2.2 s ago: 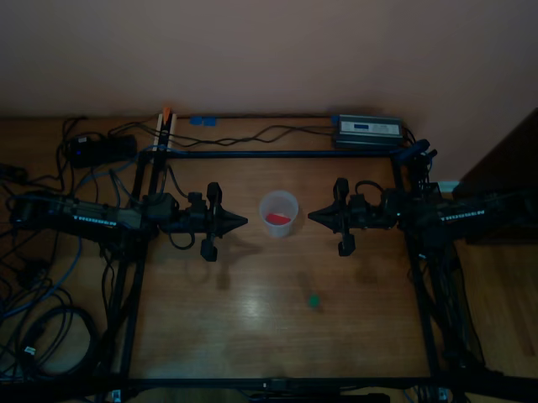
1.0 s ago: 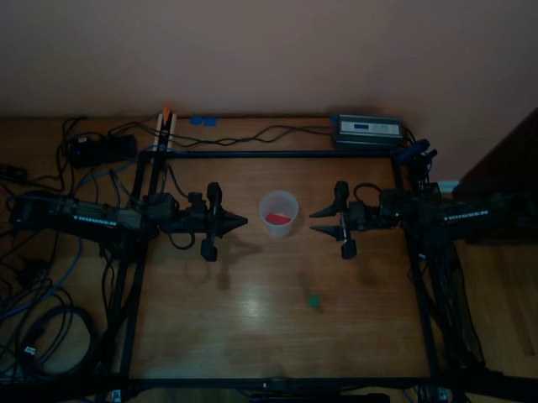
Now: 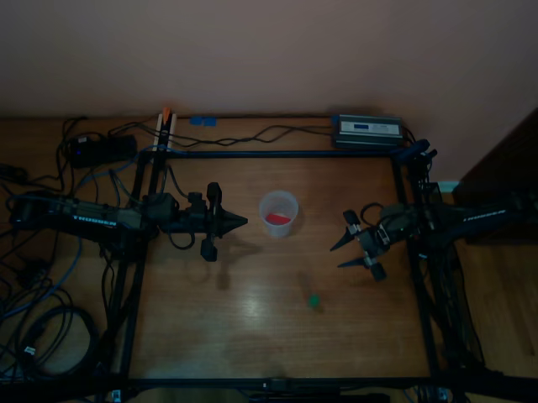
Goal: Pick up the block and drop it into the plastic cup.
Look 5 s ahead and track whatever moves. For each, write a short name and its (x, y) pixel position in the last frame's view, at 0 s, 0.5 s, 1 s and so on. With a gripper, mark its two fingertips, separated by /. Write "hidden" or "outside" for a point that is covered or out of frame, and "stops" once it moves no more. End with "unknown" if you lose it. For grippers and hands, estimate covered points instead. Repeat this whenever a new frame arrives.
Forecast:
robot's right gripper: (334, 267)/(327, 253) (334, 283)/(324, 263) (331, 292)/(322, 275) (328, 298)/(319, 281) (326, 299)/(316, 280) (321, 303)/(311, 282) (320, 308)/(309, 287) (315, 311)/(305, 291) (310, 314)/(301, 294) (309, 311)/(302, 297) (307, 308)/(304, 300)

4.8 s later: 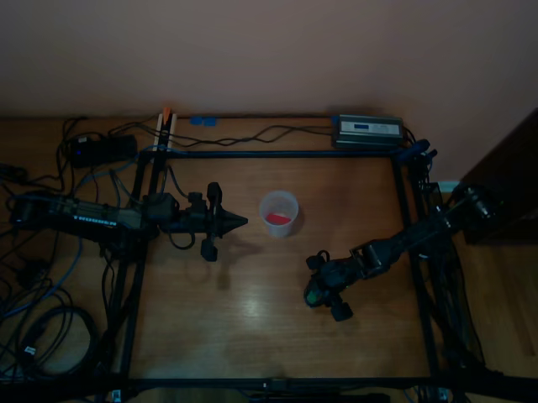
green block: (312, 299) (319, 287) (325, 264) (324, 222) (314, 197) (302, 193) (289, 190) (281, 192) (277, 217) stops
robot's right gripper: (307, 308)/(304, 300) (308, 306)/(304, 298) (323, 272)/(321, 263) (317, 224)/(317, 215) (307, 193)/(309, 185) (283, 188)/(284, 180) (273, 190)/(274, 182) (273, 197)/(273, 190) (271, 203)/(272, 183) (275, 194)/(275, 178) (313, 183)/(313, 183)

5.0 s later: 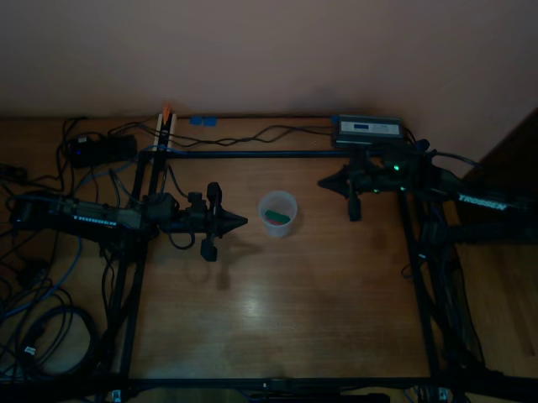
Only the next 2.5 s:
robot's right gripper: (313, 183)/(313, 183) (328, 196)/(328, 194) stops

